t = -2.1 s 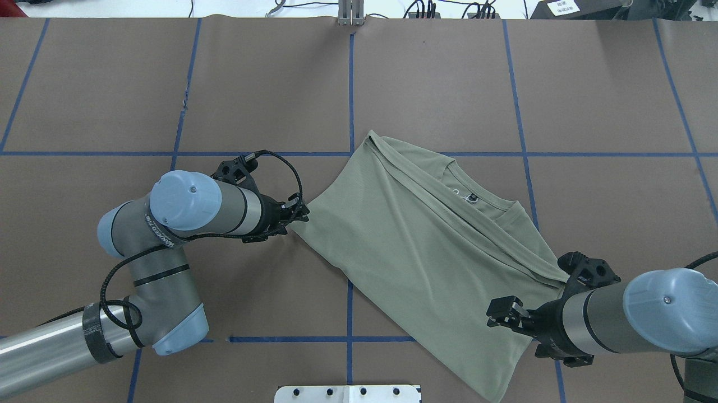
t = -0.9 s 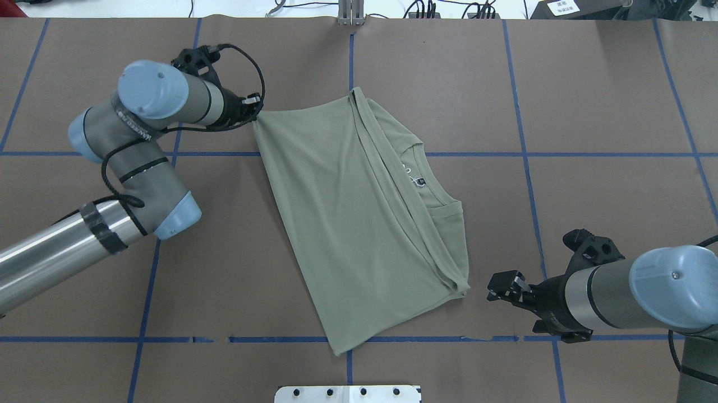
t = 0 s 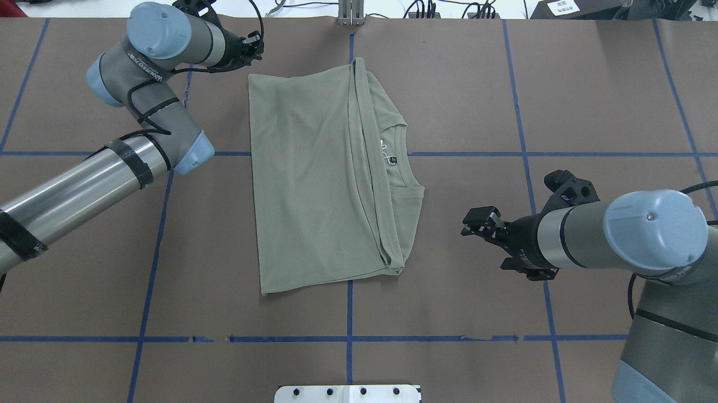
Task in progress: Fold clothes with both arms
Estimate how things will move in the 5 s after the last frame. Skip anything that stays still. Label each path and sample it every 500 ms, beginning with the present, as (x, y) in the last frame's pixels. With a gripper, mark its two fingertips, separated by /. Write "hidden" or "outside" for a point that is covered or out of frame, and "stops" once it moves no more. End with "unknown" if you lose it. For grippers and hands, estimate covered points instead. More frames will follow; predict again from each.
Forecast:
robot's left gripper: (252, 61)/(257, 58) (229, 95)/(248, 85) (211, 112)/(231, 102) (205, 119)/(225, 109) (204, 122)/(224, 111) (204, 122)/(224, 111) (207, 119)/(228, 108) (210, 118)/(230, 107) (207, 122)/(227, 110) (203, 125)/(224, 113) (202, 126)/(223, 114)
robot's right gripper: (465, 232)/(501, 263) (414, 223)/(456, 242) (375, 231)/(419, 230) (372, 247)/(412, 234) (378, 259)/(417, 243) (390, 257)/(428, 240) (457, 258)/(495, 238) (451, 260)/(491, 241) (390, 225)/(428, 207) (376, 203)/(414, 188) (394, 186)/(430, 171)

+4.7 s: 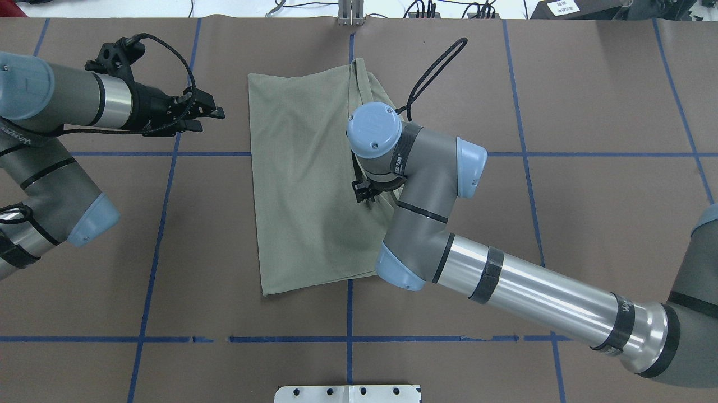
robot's left gripper: (202, 126)/(223, 114) (202, 126)/(223, 114) (203, 125)/(223, 114) (202, 125)/(223, 113) (200, 126)/(220, 114) (200, 127)/(220, 115) (200, 127)/(220, 115) (197, 129)/(218, 118) (182, 141)/(202, 130) stops
robot's right gripper: (375, 198)/(412, 183) (423, 180)/(460, 164) (414, 176)/(454, 164) (377, 168)/(418, 160) (354, 149)/(389, 142) (358, 147)/(382, 143) (365, 148)/(372, 147) (369, 147)/(369, 146) (395, 156)/(397, 155) (390, 150)/(411, 148) (386, 173)/(426, 183)

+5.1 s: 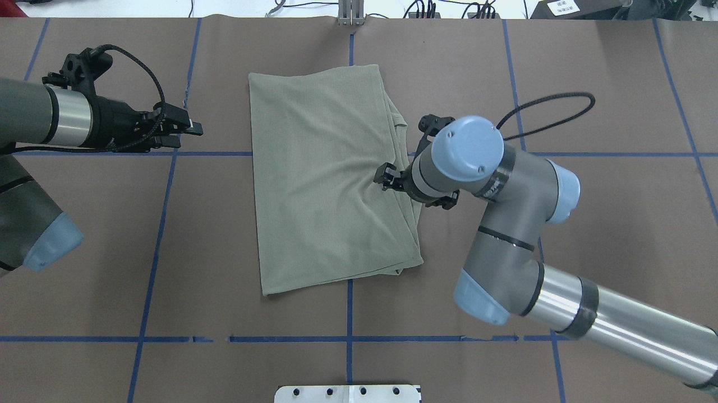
olive green shirt: (330, 178) (330, 178) (330, 178) (330, 178) (330, 178) (330, 178) (330, 178) (330, 178) (333, 185) (338, 196) (341, 202)
robot's left gripper: (181, 141)/(201, 130) (180, 142)/(200, 130) (179, 142)/(200, 131) (179, 142)/(199, 130) (179, 142)/(199, 131) (178, 142)/(199, 130) (178, 141)/(198, 130) (175, 142)/(196, 131) (176, 144)/(196, 132) (205, 177)/(225, 161) (229, 248)/(249, 230)
robot's right gripper: (386, 186)/(426, 200) (384, 219)/(417, 245) (384, 234)/(416, 261) (386, 238)/(417, 264) (387, 240)/(415, 263) (392, 245)/(408, 259) (395, 237)/(407, 248) (399, 237)/(401, 240) (399, 240)/(402, 242) (405, 265)/(408, 268) (411, 280)/(413, 283)

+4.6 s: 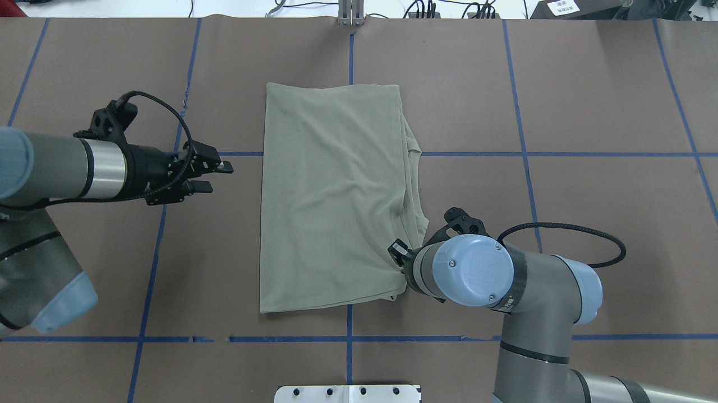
olive green shirt: (339, 198) (341, 202) (344, 206) (344, 207) (344, 207) (347, 215) (350, 226) (352, 224) (353, 202) (351, 184) (351, 175)
robot's left gripper: (211, 185)/(230, 168) (232, 259)/(253, 241) (250, 311)/(273, 294) (258, 328)/(280, 312) (267, 325)/(285, 312) (276, 317)/(276, 316) (279, 324)/(280, 323) (287, 311)/(288, 310) (289, 200)/(290, 199) (275, 141)/(275, 141) (275, 124)/(276, 124)
robot's right gripper: (406, 269)/(409, 271) (411, 280)/(414, 283) (412, 282)/(415, 285) (413, 283)/(416, 286) (413, 284)/(416, 286) (413, 284)/(415, 286) (416, 290)/(419, 293) (427, 279)/(430, 282) (415, 191)/(418, 194) (396, 139)/(399, 142) (398, 132)/(400, 134)

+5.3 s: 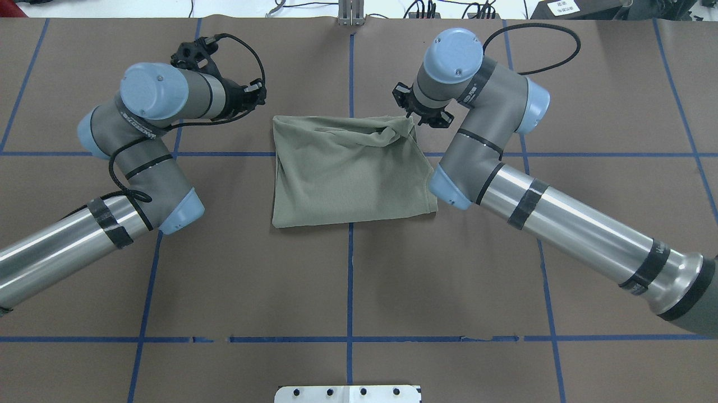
robot's left gripper: (255, 103)/(260, 101) (221, 95)/(241, 87) (164, 102)/(184, 98) (45, 89)/(65, 92) outside outside outside outside outside outside outside
robot's right gripper: (411, 116)/(419, 120) (433, 79)/(467, 92) (524, 74)/(562, 83) (634, 76)/(673, 80) outside outside outside outside outside outside outside

